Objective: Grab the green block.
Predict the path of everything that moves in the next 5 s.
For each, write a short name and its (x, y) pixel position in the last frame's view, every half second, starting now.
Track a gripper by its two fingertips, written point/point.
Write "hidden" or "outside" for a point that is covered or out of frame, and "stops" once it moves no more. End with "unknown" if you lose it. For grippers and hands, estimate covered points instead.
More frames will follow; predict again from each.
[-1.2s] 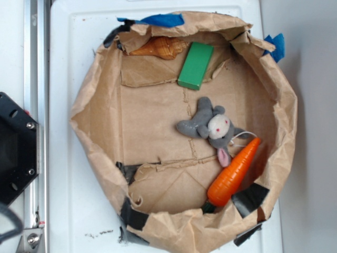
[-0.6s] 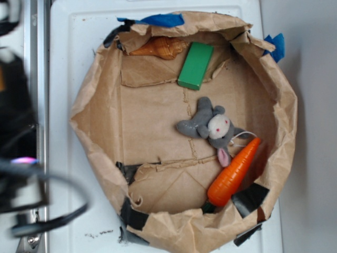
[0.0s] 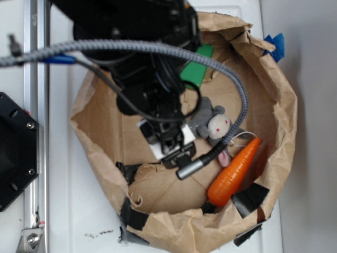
robot's right gripper: (145, 95)/(177, 153) (175, 91)/(204, 136) (188, 80)/(216, 119) (182, 72)/(215, 109) (184, 65)/(220, 98) (182, 71)/(216, 102) (168, 75)/(204, 103) (169, 78)/(207, 102) (171, 77)/(209, 99) (175, 72)/(213, 93) (180, 72)/(217, 95)

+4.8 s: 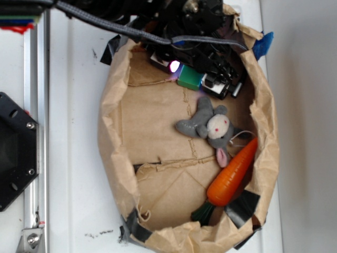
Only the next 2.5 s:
green block: (195, 66) (198, 67) (204, 66) (204, 68) (195, 72) (185, 100)
robot's right gripper: (178, 71)/(216, 92) (186, 72)/(221, 97) (196, 75)/(223, 98) (196, 79)/(220, 102) (186, 93)/(199, 127) (176, 106)/(183, 146)

